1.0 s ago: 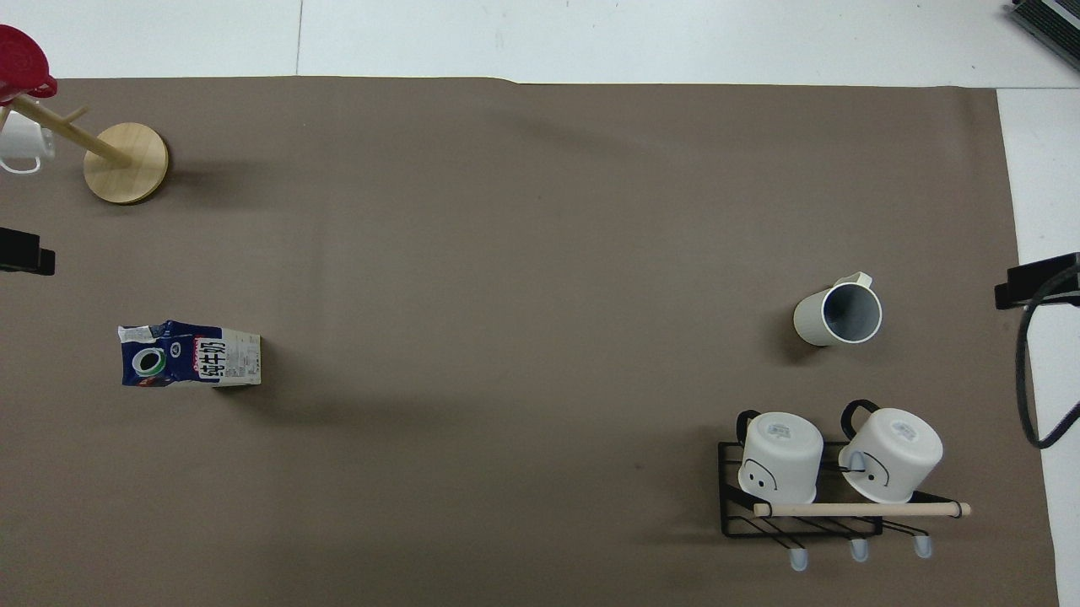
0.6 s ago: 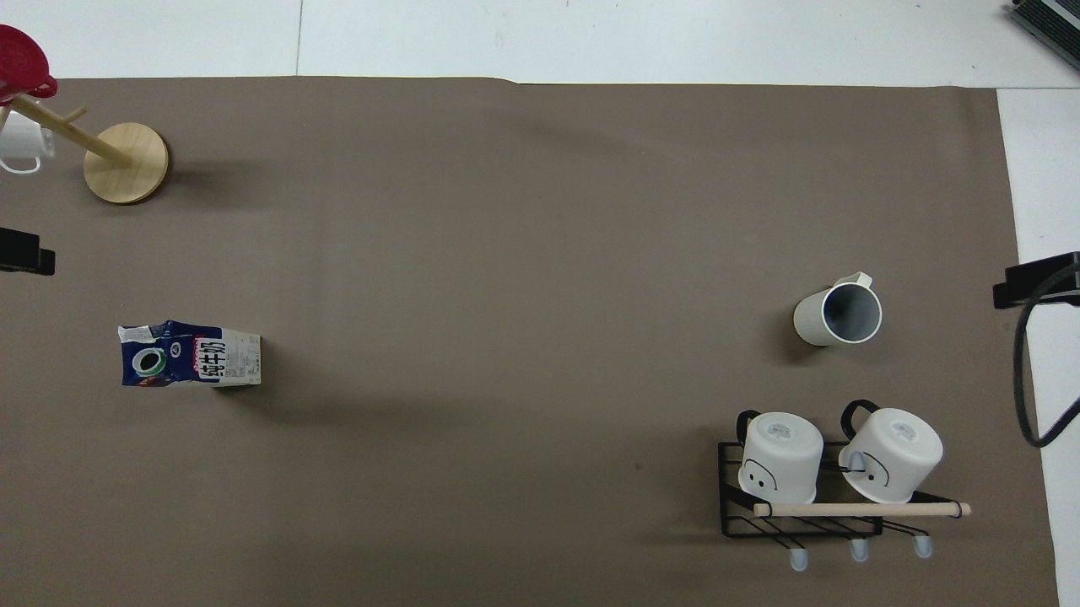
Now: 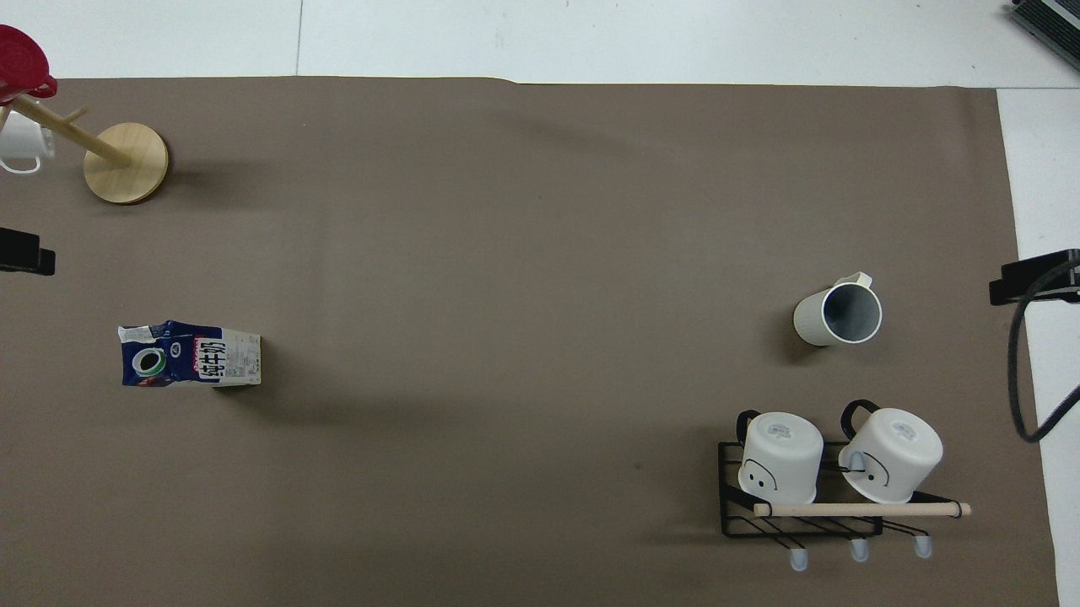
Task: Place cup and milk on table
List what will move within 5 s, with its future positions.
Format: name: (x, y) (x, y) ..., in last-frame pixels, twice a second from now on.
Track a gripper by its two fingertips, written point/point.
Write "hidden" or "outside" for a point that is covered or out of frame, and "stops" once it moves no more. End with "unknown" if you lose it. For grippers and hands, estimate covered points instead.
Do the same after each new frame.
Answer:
white cup with grey interior: (837, 314) (837, 314) (837, 314) (837, 314) (837, 314) (837, 314) (838, 314) (829, 304) (722, 307) hidden hidden
left gripper: (54, 255)/(54, 271) (54, 255)/(54, 271) (54, 255)/(54, 271) (54, 255)/(54, 271) (56, 256)/(56, 273) (54, 257)/(54, 274) (52, 260)/(52, 277) (54, 263)/(54, 280) (59, 265)/(59, 281) (83, 290)/(82, 307) (118, 310)/(115, 325)
right gripper: (989, 285)/(991, 303) (962, 282)/(963, 300) (877, 291)/(879, 308) (826, 307)/(827, 324) (816, 311)/(820, 331) (818, 312)/(822, 330) (820, 311)/(823, 325) (812, 299)/(815, 312) (707, 303)/(710, 317) (614, 326)/(617, 339) (562, 333)/(565, 346)

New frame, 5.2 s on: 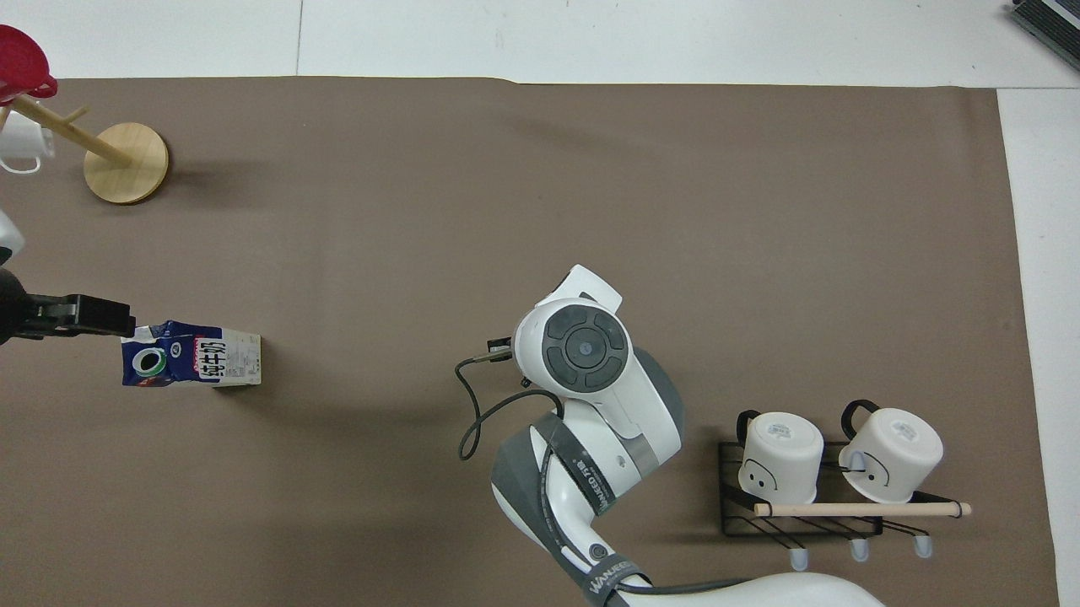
blue and white milk carton: (191, 356) (191, 356) (191, 356) (208, 351) (241, 344) (402, 345) (439, 341) stops
left gripper: (135, 319)/(132, 334) (159, 328)/(155, 349) (175, 337)/(171, 358) (197, 334)/(194, 353) (237, 327)/(234, 346) (422, 329)/(420, 347) (459, 326)/(454, 346) (465, 320)/(462, 344) (414, 304)/(413, 328) (217, 269)/(215, 294) (138, 262)/(138, 281)
right gripper: (538, 336)/(542, 349) (529, 333)/(537, 349) (535, 317)/(543, 337) (639, 292)/(644, 314) (793, 270)/(794, 292) (890, 265)/(892, 285) (949, 255)/(951, 275) (956, 263)/(957, 283) stops

